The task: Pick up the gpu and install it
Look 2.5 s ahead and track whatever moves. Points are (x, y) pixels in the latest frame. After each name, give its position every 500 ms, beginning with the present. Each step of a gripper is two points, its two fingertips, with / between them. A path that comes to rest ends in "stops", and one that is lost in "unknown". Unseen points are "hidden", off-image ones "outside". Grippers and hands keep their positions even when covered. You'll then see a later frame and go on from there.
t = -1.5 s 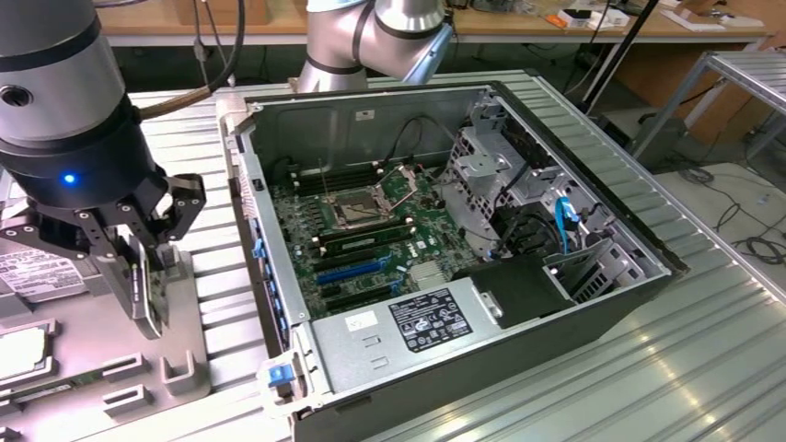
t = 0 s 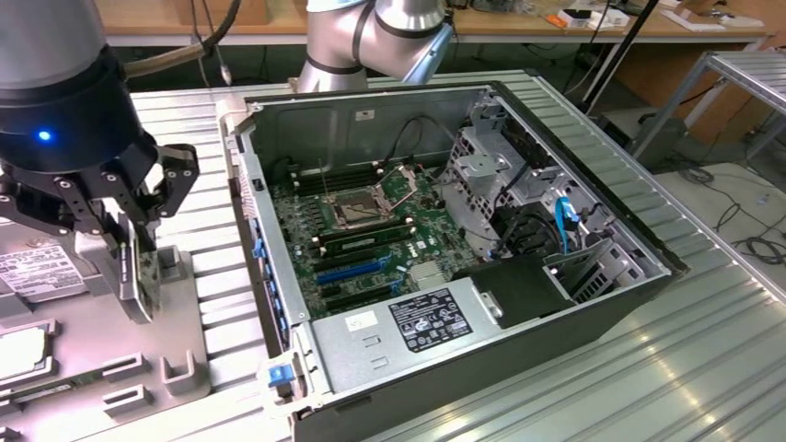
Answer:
graphics card: (139, 268) (136, 260) (131, 250) (124, 237) (118, 226) (112, 218)
robot gripper: (128, 260)/(147, 255) (124, 251)/(145, 246) (118, 239)/(140, 234) (111, 225)/(134, 220) (104, 212)/(127, 208) (97, 203)/(121, 198)

